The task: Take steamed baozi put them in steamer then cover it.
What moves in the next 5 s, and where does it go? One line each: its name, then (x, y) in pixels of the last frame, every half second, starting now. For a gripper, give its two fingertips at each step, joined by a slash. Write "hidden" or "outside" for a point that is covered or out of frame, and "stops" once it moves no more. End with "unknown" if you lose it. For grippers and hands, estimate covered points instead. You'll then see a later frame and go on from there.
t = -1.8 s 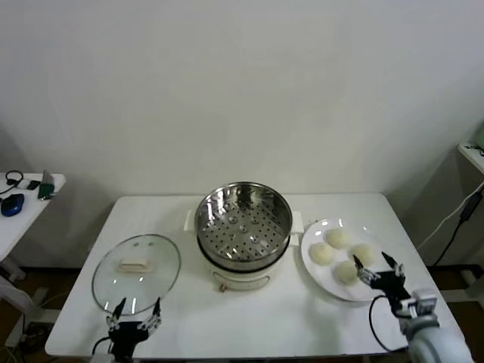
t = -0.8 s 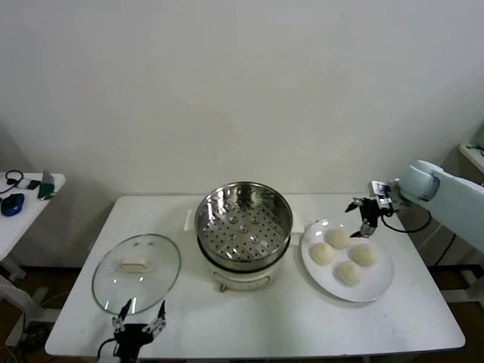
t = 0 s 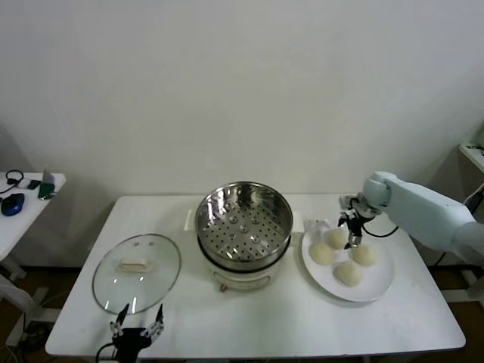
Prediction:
white baozi: (338, 238) (334, 219) (330, 200) (270, 191) (252, 206) (244, 211) stops
white baozi: (322, 253) (322, 253) (322, 253) (322, 253) (322, 253) (322, 253) (322, 253) (322, 253) (322, 253) (320, 252) (326, 235)
robot's left gripper: (128, 303)/(160, 303) (129, 304)/(161, 304) (131, 303)/(164, 304) (129, 300)/(162, 301) (130, 300)/(163, 301) (130, 300)/(163, 301) (133, 300)/(166, 302) (135, 295)/(168, 297) (133, 299)/(165, 301) stops
robot's right gripper: (342, 226)/(347, 249) (339, 226)/(344, 246) (323, 184)/(334, 203) (259, 185)/(281, 198) (240, 204)/(262, 210) (236, 204)/(260, 210) (267, 182)/(291, 198) (340, 215)/(352, 242) (334, 234)/(340, 260) (322, 241)/(326, 263) (326, 233)/(330, 251)

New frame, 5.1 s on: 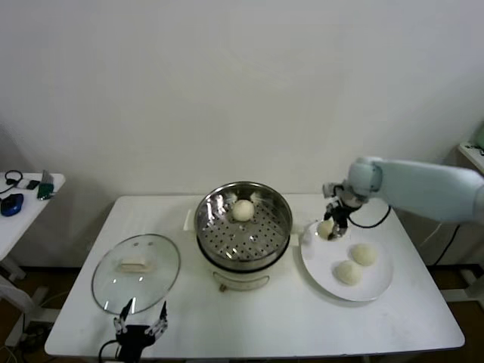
white baozi: (328, 229) (275, 207) (238, 207) (224, 225) stops
white baozi: (349, 272) (349, 272) (349, 272) (349, 272) (349, 272) (349, 272) (349, 272) (349, 272) (348, 270) (321, 237) (281, 196)
robot's right gripper: (328, 218)/(332, 237) (277, 173)/(283, 193) (233, 202)/(240, 222) (221, 216)/(228, 235) (222, 209)/(231, 233) (310, 207)/(322, 233) (354, 245)/(366, 273) (351, 256)/(360, 283) (349, 261)/(356, 283) (340, 229)/(350, 248) (272, 188)/(292, 204)

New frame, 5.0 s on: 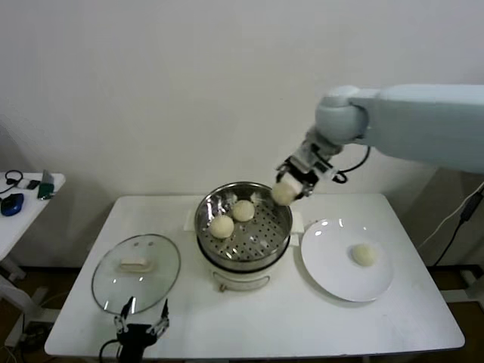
white baozi: (284, 193) (250, 240) (243, 248) stops
white baozi: (364, 254) (364, 254) (364, 254) (364, 254) (364, 254) (364, 254) (364, 254) (365, 248) (320, 227) (275, 206) (266, 219)
robot's left gripper: (132, 297)/(166, 298) (129, 296)/(162, 297) (127, 296)/(161, 297) (127, 296)/(161, 297) (128, 295)/(162, 297) (124, 300)/(158, 301) (124, 302)/(158, 303) (125, 299)/(159, 301) (127, 295)/(161, 297) (125, 293)/(160, 295) (121, 291)/(156, 293)
robot's right gripper: (278, 186)/(297, 202) (243, 234)/(267, 240) (235, 243)/(258, 246) (253, 218)/(282, 226) (344, 195)/(364, 218) (367, 226)/(380, 251) (364, 242)/(375, 266) (365, 238)/(373, 258) (328, 188)/(336, 209) (276, 196)/(285, 218) (266, 214)/(275, 235)

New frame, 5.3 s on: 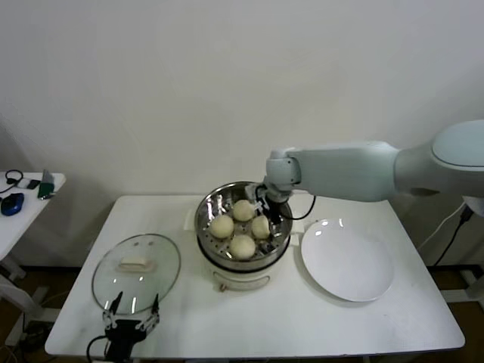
glass lid with white handle: (136, 274) (136, 274) (136, 274) (136, 274) (136, 274) (136, 274) (136, 274) (136, 274) (143, 266) (164, 245) (186, 224)
robot's left gripper: (121, 291)/(156, 293) (120, 285)/(155, 287) (114, 270)/(149, 274) (112, 257)/(148, 264) (105, 252)/(133, 265) (120, 260)/(131, 274) (128, 249)/(134, 263) (128, 249)/(130, 256) (126, 251)/(127, 252) (98, 211)/(99, 212) (154, 189)/(155, 191)
robot's right gripper: (262, 214)/(274, 238) (269, 190)/(276, 217) (287, 159)/(274, 183) (320, 166)/(297, 182) (365, 253)/(339, 259) (382, 275)/(353, 277) (392, 287)/(362, 286) (392, 289)/(362, 288) (393, 286)/(363, 284) stops

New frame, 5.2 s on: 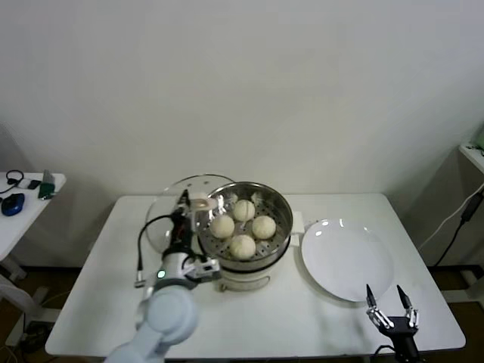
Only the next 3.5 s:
glass lid with white handle: (194, 216) (227, 221) (245, 222) stops
robot's left gripper: (182, 189)/(183, 191) (234, 191)/(234, 194) (240, 196)/(240, 198) (237, 195)/(237, 196) (237, 195)/(237, 198) (223, 191)/(228, 207) (191, 200)/(217, 219) (126, 246)/(159, 252)
robot's right gripper: (398, 285)/(367, 284) (406, 289)/(374, 288) (407, 291)/(375, 290) (404, 293)/(373, 291) (403, 294)/(372, 292) (405, 297)/(373, 293) (395, 294)/(363, 291) (385, 289)/(353, 288)

